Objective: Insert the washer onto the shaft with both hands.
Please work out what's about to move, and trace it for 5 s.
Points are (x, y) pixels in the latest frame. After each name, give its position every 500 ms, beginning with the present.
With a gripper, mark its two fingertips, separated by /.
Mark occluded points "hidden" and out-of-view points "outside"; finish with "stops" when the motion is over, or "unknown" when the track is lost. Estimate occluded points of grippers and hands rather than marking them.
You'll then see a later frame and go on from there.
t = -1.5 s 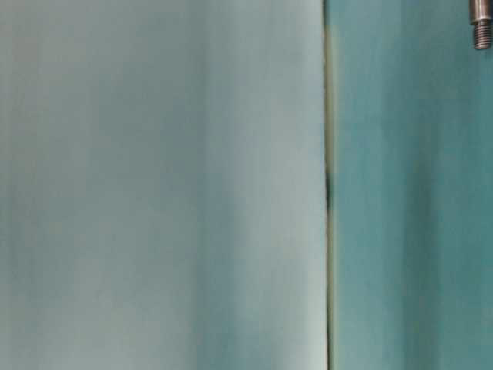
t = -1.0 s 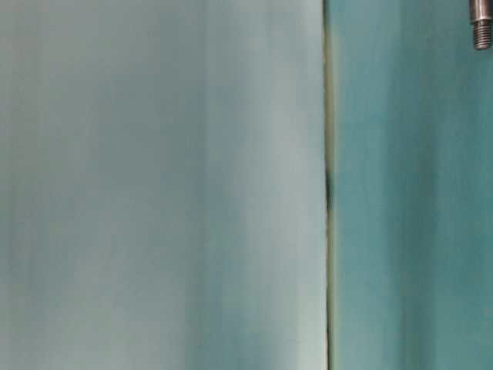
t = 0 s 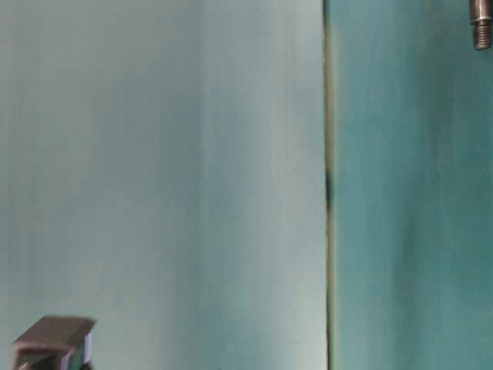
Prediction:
left gripper: outside outside outside (427, 368)/(417, 360) (472, 368)/(455, 352) (491, 368)/(481, 348) (491, 367)/(490, 346) stops
right gripper: outside outside outside (406, 0)/(395, 2) (442, 0)/(428, 6) (464, 0)/(447, 3) (473, 0)/(454, 0) (477, 0)/(458, 0) (477, 0)/(458, 0) (477, 0)/(458, 0) outside

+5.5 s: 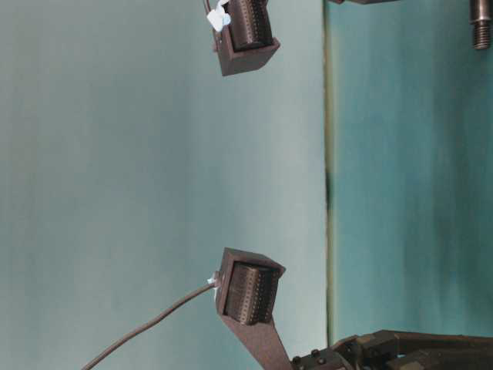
threaded metal shaft: (481, 11) (481, 11) (478, 12) (449, 16) (430, 18) (424, 19) (421, 26) (421, 31) (420, 38) (414, 54) (418, 68)
silver ring washer: hidden hidden hidden hidden (463, 332) (418, 303) (390, 277) (382, 264) (378, 248) (376, 213) (382, 190)
left gripper: (491, 360)/(491, 349) (491, 360)/(491, 349) (491, 360)/(491, 349) (491, 354)/(484, 343) (473, 338)/(461, 328) (430, 306)/(415, 298) (402, 276)/(387, 272) (393, 261)/(378, 259) (388, 245)/(373, 243) (385, 210)/(371, 209) (392, 184)/(379, 185)
right gripper: outside outside (488, 0)/(476, 0) (460, 0)/(449, 0) (441, 0)/(430, 0) (436, 0)/(426, 0) (441, 0)/(428, 2) (444, 2)/(429, 7) (445, 7)/(429, 13) (443, 22)/(429, 27) (448, 36)/(433, 41)

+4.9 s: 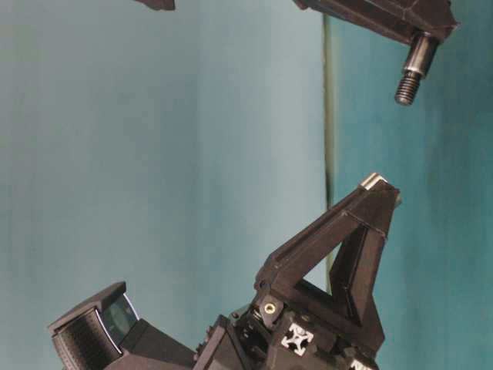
threaded metal shaft: (418, 66) (420, 79) (423, 92) (423, 100) (422, 106) (421, 111) (417, 119) (419, 121) (424, 120) (429, 120) (432, 120)
silver ring washer: (381, 193) (386, 180) (392, 168) (399, 153) (407, 138) (416, 126) (425, 110) (432, 102) (436, 101) (439, 103) (440, 106)
left gripper: (391, 187)/(377, 188) (397, 174)/(383, 176) (403, 161)/(389, 163) (411, 147)/(397, 149) (420, 130)/(405, 135) (429, 118)/(414, 123) (437, 102)/(423, 107) (445, 94)/(430, 100) (449, 91)/(434, 99) (449, 84)/(436, 98) (429, 79)/(417, 96)
right gripper: (448, 33)/(432, 38) (451, 46)/(436, 51) (455, 60)/(439, 64) (456, 68)/(440, 72) (456, 74)/(439, 77) (455, 79)/(439, 82) (455, 89)/(438, 92) (462, 90)/(444, 92) (466, 89)/(447, 90) stops

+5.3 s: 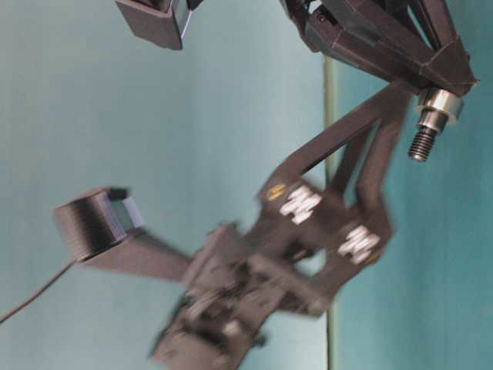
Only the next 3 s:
left gripper: (405, 83)/(394, 96) (395, 210)/(369, 204) (398, 282)/(366, 265) (402, 301)/(369, 281) (399, 306)/(367, 285) stops

